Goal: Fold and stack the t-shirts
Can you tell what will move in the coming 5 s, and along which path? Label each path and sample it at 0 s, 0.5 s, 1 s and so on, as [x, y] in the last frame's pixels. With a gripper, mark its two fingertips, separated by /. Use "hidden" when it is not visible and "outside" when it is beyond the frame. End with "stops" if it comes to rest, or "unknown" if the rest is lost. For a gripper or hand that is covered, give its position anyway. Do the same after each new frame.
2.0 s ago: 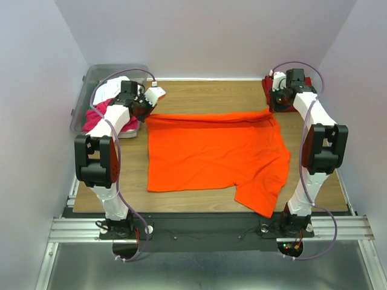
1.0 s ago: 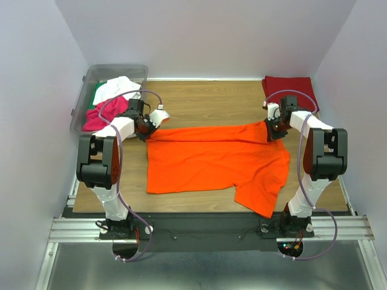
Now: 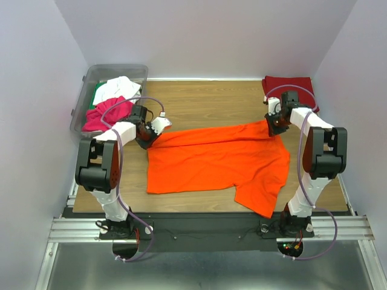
robot's left gripper: [149, 145]/[150, 146] [150, 134]/[155, 140] [151, 135]/[156, 141] [151, 133]/[156, 139] [151, 134]/[156, 140] [152, 138]/[157, 144] [153, 139]/[158, 145] [154, 141]/[157, 145] [153, 146]/[153, 146] [150, 148]/[152, 152] [154, 137]/[157, 140]
robot's right gripper: [271, 135]/[272, 135] [268, 116]/[275, 114] [264, 127]/[268, 126] [267, 128]/[267, 128] [275, 158]/[275, 157] [260, 132]/[265, 129] [246, 142]/[250, 139] [246, 149]/[246, 149] [250, 158]/[250, 158] [254, 143]/[258, 139] [265, 134]/[267, 133]

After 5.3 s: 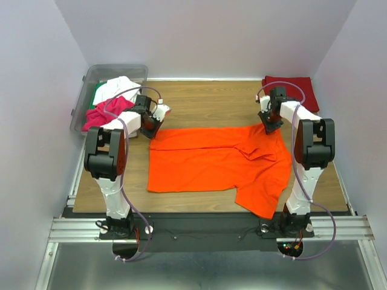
orange t-shirt: [224, 163] [222, 146] [222, 141] [221, 141] [220, 143] [219, 144] [219, 144] [219, 144] [217, 146] [217, 149] [217, 144]
robot's left gripper: [153, 136]/[154, 137] [154, 115]/[157, 117] [153, 113]/[159, 117] [152, 157]/[155, 160] [145, 159]/[149, 164] [145, 160]/[149, 166] [147, 163]/[151, 170] [148, 168]/[148, 168] [145, 170]/[145, 170] [142, 162]/[142, 162] [146, 137]/[146, 137]
robot's right gripper: [270, 133]/[271, 132] [266, 116]/[272, 114] [269, 119]/[275, 116] [268, 163]/[271, 161] [269, 164]/[274, 161] [270, 181]/[274, 175] [268, 182]/[271, 178] [270, 180]/[270, 180] [275, 174]/[275, 174] [276, 162]/[276, 162] [273, 134]/[273, 134]

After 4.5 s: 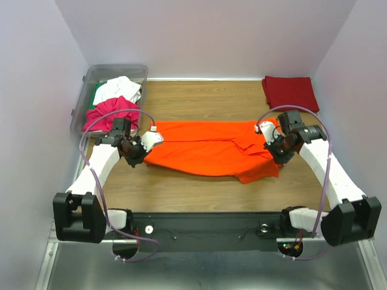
orange t-shirt: [217, 149] [217, 144] [217, 140] [218, 140] [218, 140] [217, 146] [217, 150] stops
robot's left gripper: [142, 162]/[142, 162] [146, 137]/[146, 137] [146, 138]/[150, 142] [143, 142]/[149, 148] [145, 151]/[149, 156] [146, 159]/[146, 159] [141, 165]/[143, 169] [176, 149]/[178, 156] [214, 166]/[216, 173] [225, 170]/[226, 177] [225, 170]/[226, 176]
robot's right gripper: [276, 162]/[276, 162] [273, 134]/[273, 134] [268, 138]/[271, 136] [283, 146]/[290, 144] [278, 162]/[281, 161] [283, 166]/[283, 166] [286, 170]/[289, 168] [273, 161]/[277, 160] [270, 167]/[275, 167] [270, 167]/[275, 167] [270, 163]/[270, 163]

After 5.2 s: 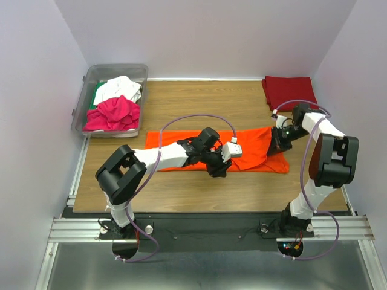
orange t-shirt: [217, 150] [216, 151] [216, 151] [216, 151] [216, 151] [216, 150] [213, 148] [200, 144] [200, 144] [197, 147] [196, 148]
robot's left gripper: [225, 170]/[226, 176] [216, 155]/[218, 162] [200, 151]/[203, 157] [191, 146]/[194, 152] [176, 146]/[180, 152] [165, 149]/[169, 153] [161, 152]/[161, 153] [166, 152]/[167, 156] [188, 147]/[191, 152] [168, 163]/[171, 170] [161, 165]/[165, 171]
robot's right gripper: [268, 155]/[268, 155] [260, 141]/[260, 141] [257, 134]/[257, 134] [259, 135]/[259, 135] [259, 127]/[268, 130] [269, 152]/[272, 152] [271, 149]/[272, 148] [252, 117]/[255, 117] [230, 127]/[232, 126] [211, 145]/[215, 144] [206, 139]/[209, 138]

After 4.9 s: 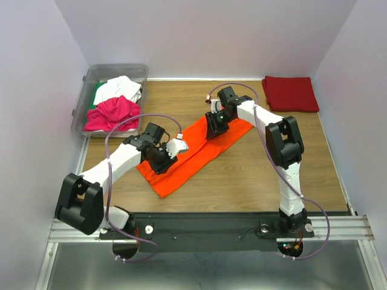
orange t-shirt: [196, 148] [195, 148] [194, 148] [195, 146] [195, 144] [197, 143] [197, 143] [196, 143] [193, 140] [204, 141] [207, 141]
robot's left gripper: [163, 165]/[166, 172] [157, 167]/[160, 173] [153, 173]/[155, 176] [148, 174]/[148, 174] [181, 142]/[183, 145] [200, 145]/[202, 148] [191, 138]/[193, 140] [176, 143]/[178, 146] [168, 160]/[168, 162] [192, 175]/[193, 178] [186, 172]/[187, 175]
robot's right gripper: [207, 139]/[211, 138] [203, 137]/[205, 136] [201, 137]/[205, 136] [211, 135]/[215, 134] [231, 129]/[233, 129] [238, 133]/[239, 132] [238, 133]/[240, 133] [238, 125]/[240, 125] [234, 116]/[236, 115] [228, 105]/[231, 104] [223, 118]/[226, 116]

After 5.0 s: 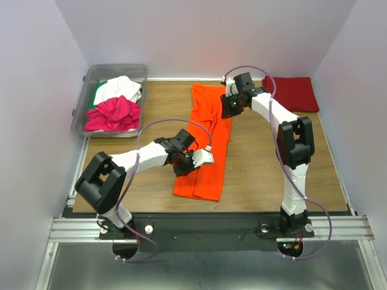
orange t-shirt: [207, 141] [212, 140] [213, 141] [213, 141] [213, 141] [213, 141] [213, 141] [211, 141] [210, 136] [210, 129] [209, 126]
robot's left gripper: [186, 172]/[187, 175] [200, 177]/[200, 180] [197, 177]/[197, 184] [189, 191]/[187, 203] [200, 196]/[196, 206] [202, 197]/[201, 201] [200, 198]/[200, 198] [197, 198]/[197, 198] [193, 166]/[193, 166] [190, 135]/[190, 135] [189, 122]/[189, 124]
robot's right gripper: [223, 118]/[226, 117] [218, 124]/[220, 123] [228, 126]/[233, 122] [238, 186]/[240, 177] [239, 197]/[237, 188] [237, 198]/[235, 191] [236, 192]/[236, 192] [234, 190]/[234, 190] [234, 166]/[234, 166] [231, 135]/[231, 135] [229, 127]/[229, 122]

